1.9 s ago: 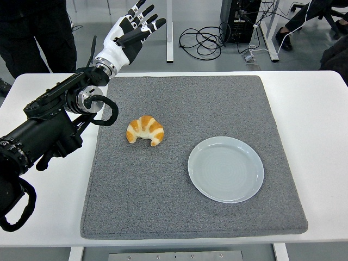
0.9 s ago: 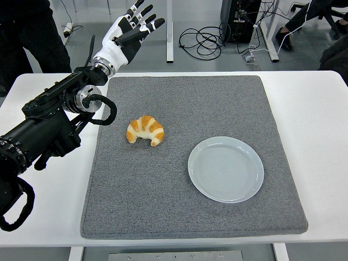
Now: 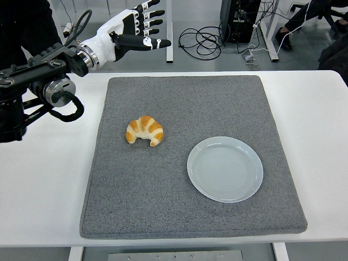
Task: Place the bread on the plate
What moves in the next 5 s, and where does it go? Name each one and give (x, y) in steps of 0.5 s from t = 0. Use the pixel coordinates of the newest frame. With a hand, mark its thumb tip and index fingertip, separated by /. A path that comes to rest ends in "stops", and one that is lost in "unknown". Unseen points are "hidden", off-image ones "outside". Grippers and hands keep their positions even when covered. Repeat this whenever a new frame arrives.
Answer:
croissant bread: (145, 130) (145, 130) (145, 130) (145, 130) (145, 130) (145, 130) (145, 130) (145, 130) (146, 129) (148, 118) (150, 76)
white and black robot hand: (170, 43)/(159, 1) (157, 94)/(165, 47) (146, 131)/(169, 83) (139, 141)/(167, 100) (136, 143)/(165, 105) (141, 144)/(169, 107) (147, 144)/(174, 107) (147, 143)/(175, 107) (150, 140)/(165, 125) (151, 127)/(166, 114) (154, 87)/(171, 72)

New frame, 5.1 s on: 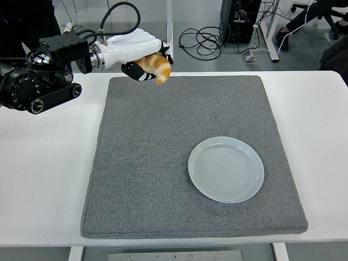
croissant bread: (151, 66) (155, 53) (164, 54) (204, 63) (223, 66) (235, 82) (240, 122) (226, 156) (218, 166) stops
white and black robot hand: (155, 77)/(172, 61) (159, 64)/(177, 48) (168, 66)/(186, 50) (208, 74)/(227, 59) (226, 77)/(247, 62) (239, 95)/(261, 80) (243, 133)/(267, 121) (228, 165)/(250, 157) (219, 174)/(240, 166) (215, 175)/(241, 163) (215, 176)/(255, 152)

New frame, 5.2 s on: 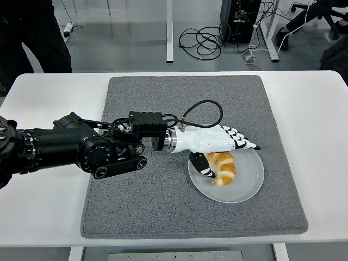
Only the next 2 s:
white and black robot hand: (215, 177)/(260, 148) (242, 169)/(297, 134) (251, 91)/(275, 38) (197, 21)/(174, 0) (171, 23)/(147, 0)

